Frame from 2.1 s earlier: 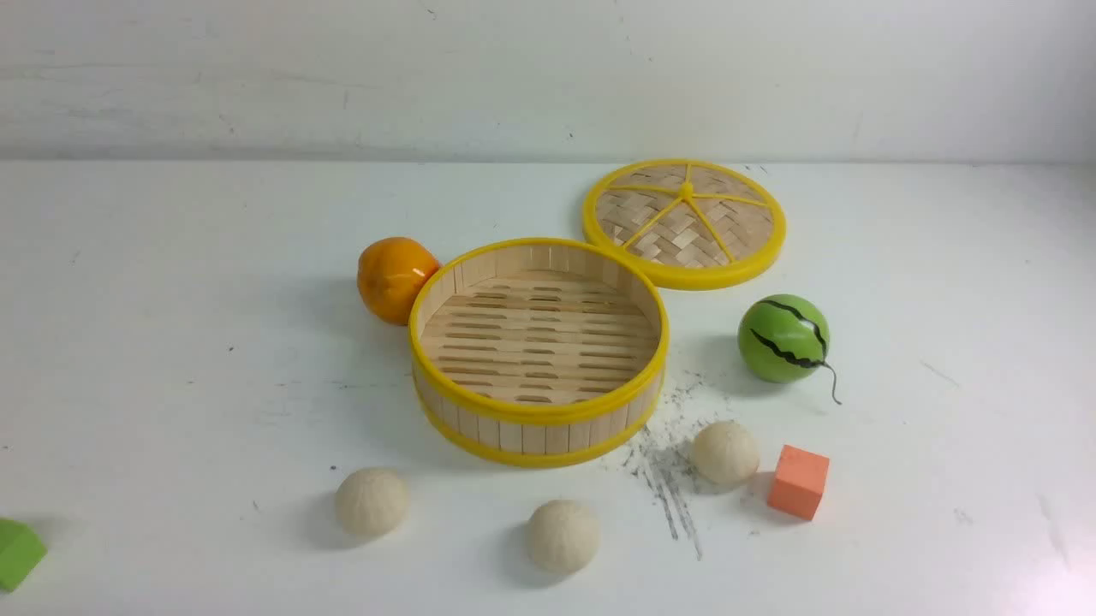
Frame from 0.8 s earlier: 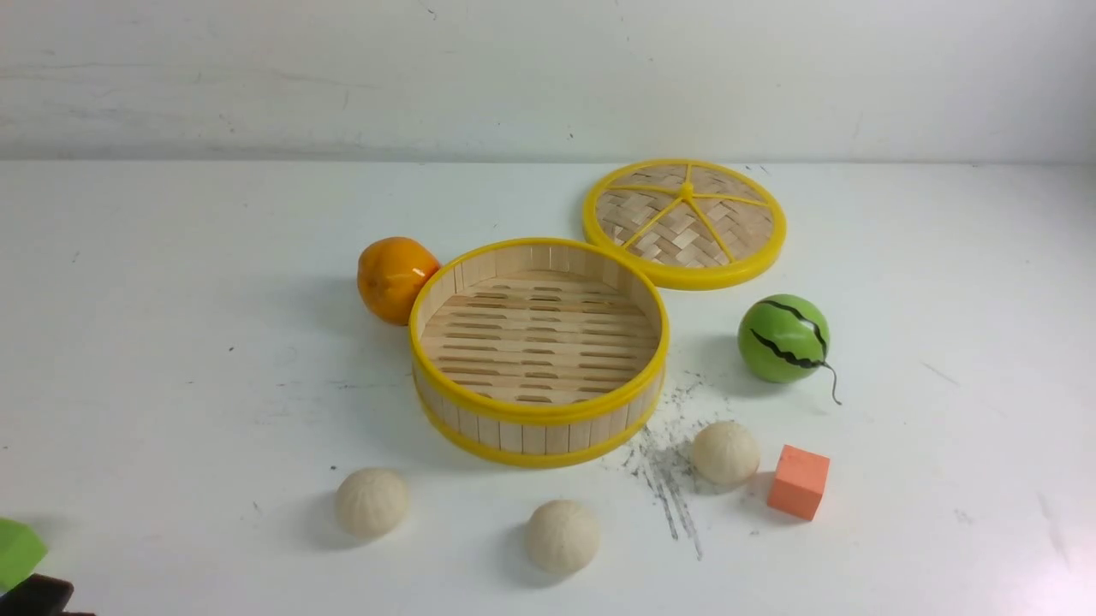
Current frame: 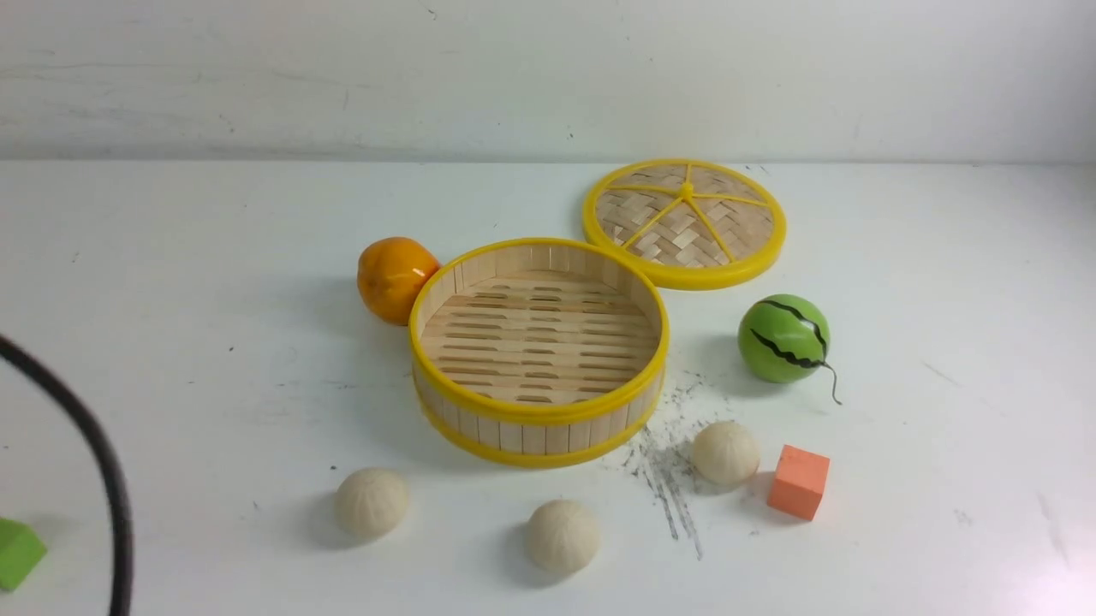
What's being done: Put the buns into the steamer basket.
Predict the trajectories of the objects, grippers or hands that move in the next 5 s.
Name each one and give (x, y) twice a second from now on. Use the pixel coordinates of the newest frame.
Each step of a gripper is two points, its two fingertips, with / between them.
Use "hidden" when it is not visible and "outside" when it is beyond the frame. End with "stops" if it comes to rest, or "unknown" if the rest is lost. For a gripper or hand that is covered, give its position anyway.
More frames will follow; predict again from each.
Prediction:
white bun: (372, 501) (372, 501) (372, 498) (388, 435) (464, 279) (484, 338) stops
robot's left gripper: outside (216, 432)/(230, 437) (335, 461)/(410, 488) (384, 426)/(387, 427) (472, 286)/(486, 289) (427, 281)/(504, 301) (314, 109)/(369, 111) (188, 441)/(188, 442) (120, 608)/(120, 608) outside (121, 614)/outside

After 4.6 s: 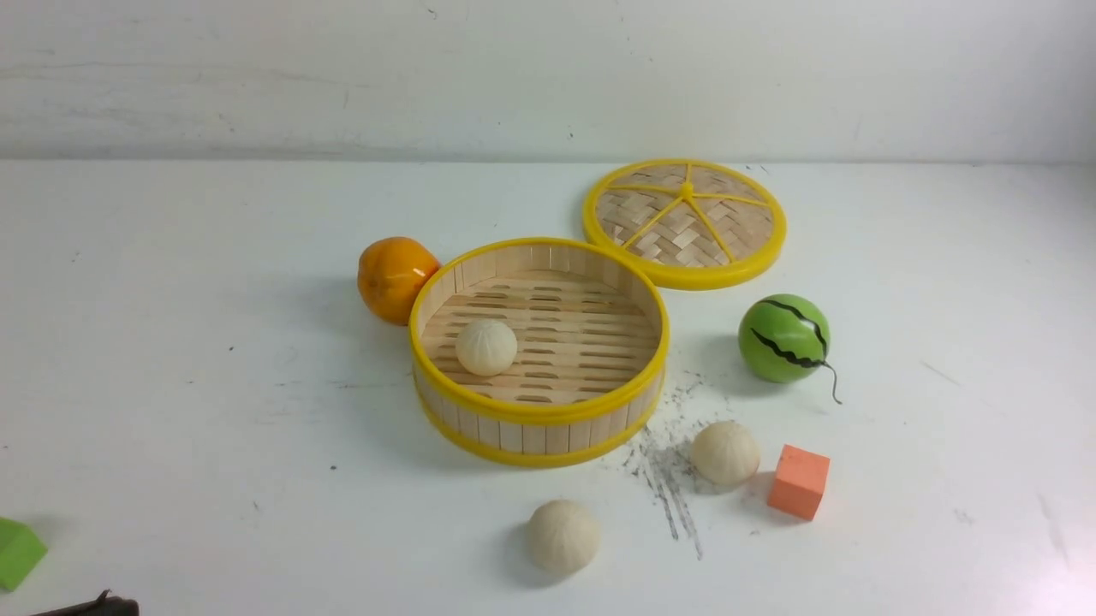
white bun: (562, 536) (562, 536) (562, 536) (562, 536) (574, 514) (555, 364) (565, 356) (575, 349) stops
white bun: (724, 453) (724, 453) (724, 453) (724, 453) (724, 453) (724, 453) (724, 453) (724, 453) (723, 450) (704, 390) (635, 354)
robot's right gripper: outside outside (850, 460)/(852, 457) (552, 520)/(606, 465) (536, 542)/(567, 515) (524, 325)/(529, 322) (544, 346)/(591, 331) (576, 274)/(647, 240) (717, 436)/(776, 413) (701, 448)/(738, 433) (586, 244)/(590, 241)

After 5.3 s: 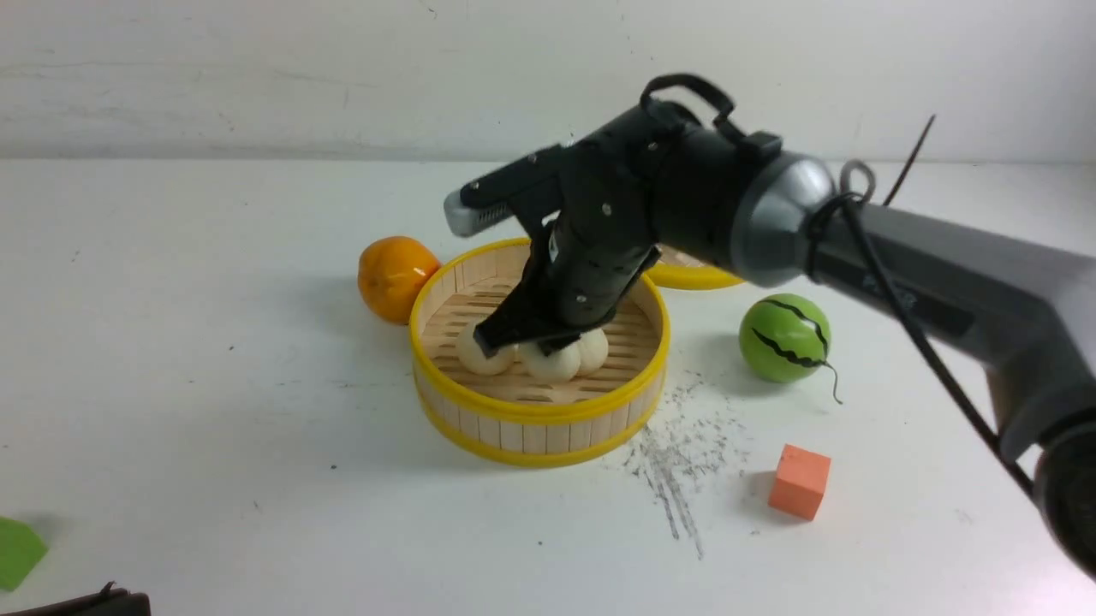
white bun: (550, 352) (531, 378) stops
robot's right gripper: (541, 330)/(552, 325) (501, 345)/(564, 315) (535, 112)/(561, 103) outside outside outside outside outside outside stops

